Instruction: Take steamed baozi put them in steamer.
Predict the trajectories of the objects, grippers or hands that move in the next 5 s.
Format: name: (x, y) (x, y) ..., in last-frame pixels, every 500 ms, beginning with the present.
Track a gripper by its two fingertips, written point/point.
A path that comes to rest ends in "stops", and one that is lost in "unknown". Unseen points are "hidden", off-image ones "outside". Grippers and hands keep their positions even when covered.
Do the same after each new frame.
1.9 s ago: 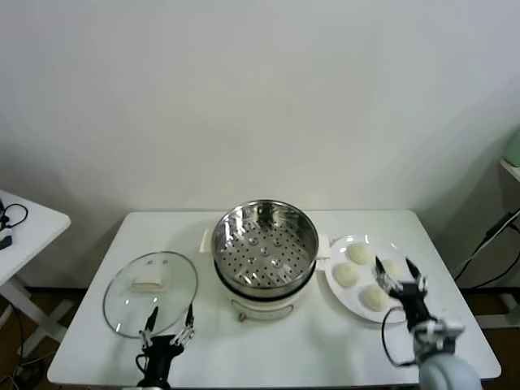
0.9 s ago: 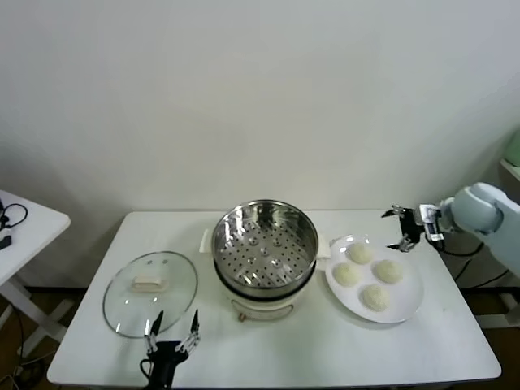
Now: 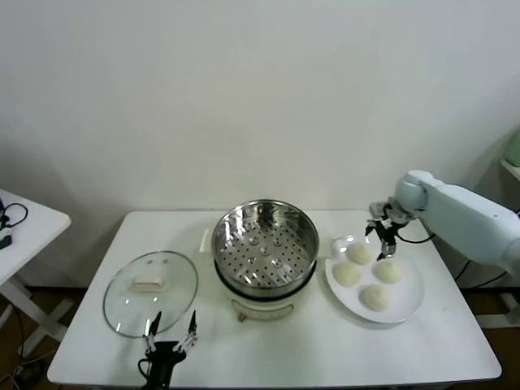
white steamed baozi: (361, 253) (359, 253) (358, 252) (361, 235) (328, 205) (284, 212) (271, 222) (266, 226) stops
robot's left gripper: (160, 314)/(192, 312) (159, 316)/(192, 315) (159, 316)/(191, 314) (157, 316)/(190, 314) (155, 317)/(189, 315) (152, 316)/(186, 314) (152, 316)/(186, 315) (151, 316)/(185, 313) (152, 316)/(186, 314) (154, 316)/(187, 314) (149, 317)/(183, 315)
robot's right gripper: (363, 239)/(373, 264) (358, 242)/(366, 267) (357, 243)/(363, 264) (356, 225)/(365, 245) (314, 190)/(330, 212) (269, 212)/(294, 223) (255, 225)/(279, 230) (253, 225)/(277, 229) (256, 216)/(284, 224) (306, 205)/(333, 224) (345, 220)/(358, 248)

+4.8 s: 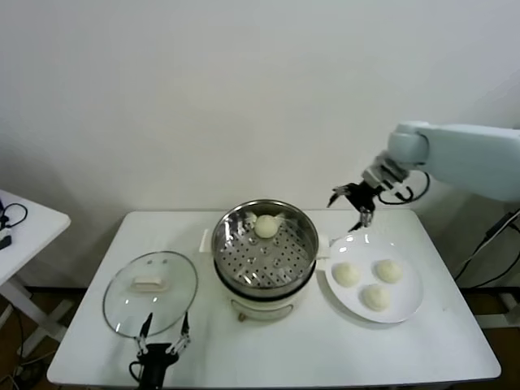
white steamed baozi: (347, 274) (346, 274) (346, 274) (347, 270) (352, 261) (335, 228) (285, 218) (254, 233) (243, 248) stops
robot's right gripper: (333, 210)/(351, 237) (346, 237)/(355, 264) (342, 258)/(348, 284) (343, 261)/(349, 286) (346, 259)/(351, 280) (341, 213)/(347, 236) (272, 201)/(277, 226) (250, 234)/(256, 257) (239, 238)/(245, 260) (238, 233)/(246, 261) (309, 216)/(320, 244)

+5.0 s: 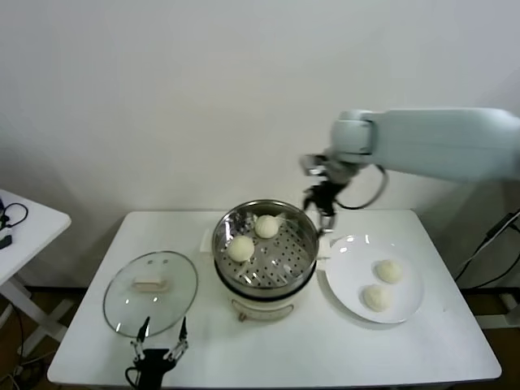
white steamed baozi: (376, 297) (376, 297) (376, 296) (376, 290) (375, 285) (341, 235) (304, 244) (266, 275) stops
robot's right gripper: (309, 216)/(320, 244) (372, 256)/(382, 286) (377, 279)/(386, 309) (373, 284)/(381, 313) (370, 278)/(378, 302) (345, 222)/(359, 246) (279, 238)/(303, 253) (254, 272)/(280, 279) (245, 264)/(277, 273) (313, 221)/(344, 241) (383, 231)/(401, 259)

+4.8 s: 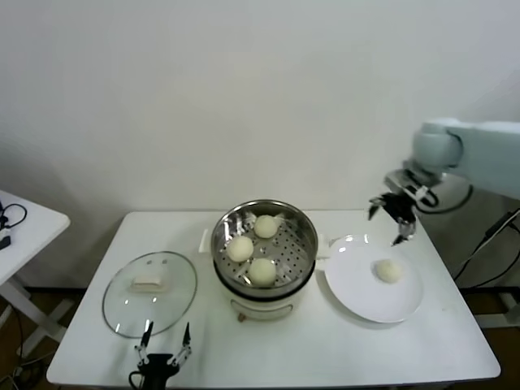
white steamed baozi: (389, 271) (389, 271) (389, 268) (388, 266) (386, 258) (350, 217) (299, 220) (294, 233) (289, 246) stops
robot's right gripper: (367, 221)/(390, 248) (390, 241)/(404, 269) (388, 251)/(398, 277) (388, 258)/(396, 281) (386, 252)/(393, 270) (356, 210)/(362, 229) (304, 210)/(309, 229) (290, 238)/(296, 257) (289, 226)/(298, 255) (299, 185)/(297, 216) (327, 166)/(307, 190)

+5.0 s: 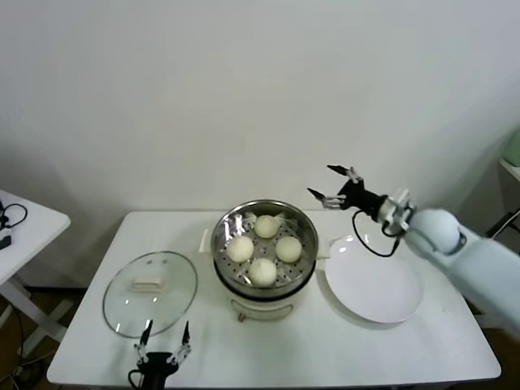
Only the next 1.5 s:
robot's right gripper: (327, 166)/(307, 190) (370, 219)/(343, 230) (387, 301)/(358, 304) (389, 320)/(359, 321)

